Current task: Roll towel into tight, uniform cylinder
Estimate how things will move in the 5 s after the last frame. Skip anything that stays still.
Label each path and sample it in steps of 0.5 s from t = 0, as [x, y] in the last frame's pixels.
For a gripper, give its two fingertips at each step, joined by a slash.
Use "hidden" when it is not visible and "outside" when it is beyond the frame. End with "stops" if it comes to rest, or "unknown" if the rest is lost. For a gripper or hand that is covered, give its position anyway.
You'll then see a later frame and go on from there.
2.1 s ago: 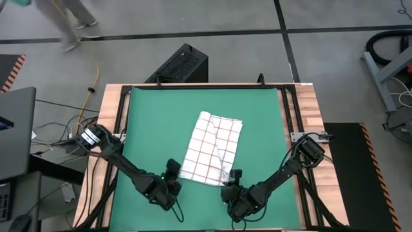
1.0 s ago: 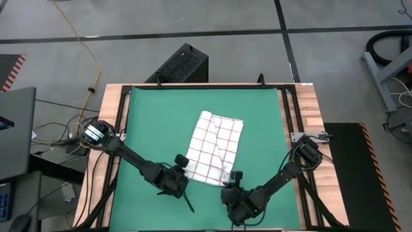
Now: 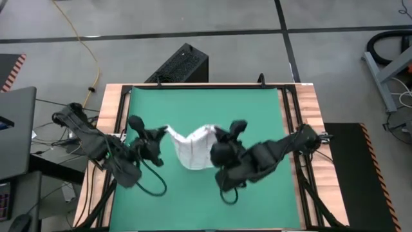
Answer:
white towel with red checks: [195, 148] [195, 138] [192, 130] [192, 93] [197, 87] [202, 112] [208, 138] stops
robot's left gripper: [169, 127]/[169, 127] [168, 122]/[168, 122] [165, 108]/[165, 108] [171, 68]/[171, 68] [175, 86]/[175, 86] [176, 146]/[176, 146] [181, 162]/[181, 162] [186, 156]/[186, 156] [186, 152]/[186, 152] [186, 154]/[186, 154] [183, 157]/[183, 158]
robot's right gripper: [215, 129]/[215, 128] [214, 128]/[214, 127] [212, 125]/[212, 124] [220, 70]/[221, 69] [216, 87]/[216, 86] [223, 155]/[224, 155] [223, 168]/[223, 167] [227, 163]/[227, 162] stops

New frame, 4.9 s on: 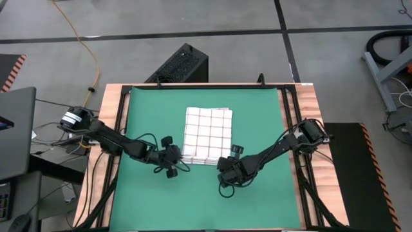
robot's right gripper: [227, 163]/[227, 163] [227, 164]/[227, 163] [227, 163]/[227, 163] [226, 163]/[227, 162] [228, 162]/[230, 156] [226, 168]/[228, 161] [220, 163]/[221, 156] [221, 162]/[223, 156] [224, 158]/[226, 152] [228, 156]/[231, 151] [228, 153]/[229, 153]

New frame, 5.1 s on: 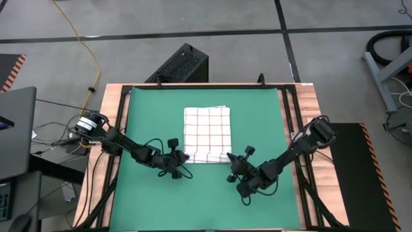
robot's left gripper: [187, 157]/[187, 157] [187, 157]/[187, 157] [187, 157]/[187, 157] [187, 157]/[187, 157] [187, 158]/[187, 158] [187, 158]/[187, 158] [186, 158]/[186, 158] [189, 162]/[189, 162] [189, 165]/[189, 165] [189, 167]/[189, 167] [189, 173]/[189, 173]
robot's right gripper: [227, 153]/[227, 153] [224, 153]/[224, 153] [225, 154]/[225, 154] [226, 152]/[227, 151] [225, 160]/[226, 157] [223, 166]/[224, 154] [226, 160]/[228, 151] [228, 159]/[228, 158] [230, 163]/[230, 162] [228, 159]/[229, 158] [228, 157]/[228, 157]

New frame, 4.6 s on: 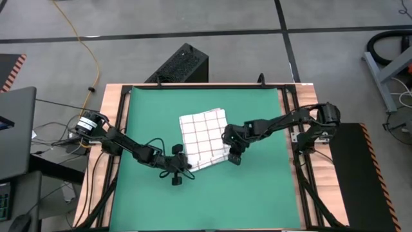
robot's left gripper: [189, 167]/[189, 167] [189, 176]/[189, 176] [192, 181]/[192, 181] [197, 182]/[197, 182] [196, 171]/[196, 171] [194, 166]/[194, 166] [193, 163]/[193, 163] [192, 161]/[192, 161] [188, 160]/[188, 160] stops
robot's right gripper: [228, 157]/[229, 156] [227, 158]/[228, 157] [226, 158]/[227, 157] [226, 158]/[226, 157] [226, 158]/[226, 157] [225, 157]/[225, 157] [225, 157]/[225, 157] [225, 158]/[225, 157] [223, 155]/[224, 151] [221, 149]/[221, 142] [222, 155]/[221, 150]

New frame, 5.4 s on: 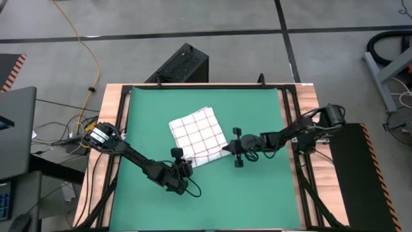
robot's left gripper: [188, 161]/[188, 161] [189, 165]/[189, 165] [191, 165]/[191, 165] [199, 152]/[199, 152] [205, 157]/[205, 157] [205, 156]/[205, 156] [199, 157]/[199, 157] [198, 159]/[198, 159] stops
robot's right gripper: [222, 150]/[221, 149] [219, 146]/[219, 146] [220, 149]/[220, 149] [220, 150]/[220, 149] [219, 149]/[219, 148] [220, 149]/[220, 148] [219, 147]/[219, 146] [218, 146]/[218, 144] [222, 158]/[220, 148] [222, 154]/[221, 144] [223, 149]/[223, 148]

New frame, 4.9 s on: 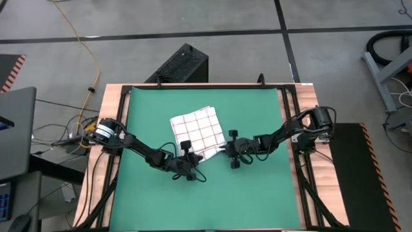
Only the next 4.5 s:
white towel with red checks: [198, 137] [199, 137] [205, 147] [207, 148] [208, 149] [211, 150] [215, 153] [220, 155] stops
robot's left gripper: [198, 160]/[198, 160] [196, 165]/[196, 165] [190, 164]/[190, 164] [194, 174]/[194, 174] [195, 170]/[195, 170] [194, 171]/[194, 171] [194, 173]/[194, 173] [206, 169]/[206, 169] [209, 156]/[209, 156] [206, 155]/[206, 155]
robot's right gripper: [223, 149]/[223, 147] [223, 157]/[223, 155] [227, 166]/[227, 164] [228, 165]/[228, 164] [228, 166]/[228, 164] [225, 169]/[225, 168] [228, 173]/[228, 173] [232, 177]/[233, 176] stops

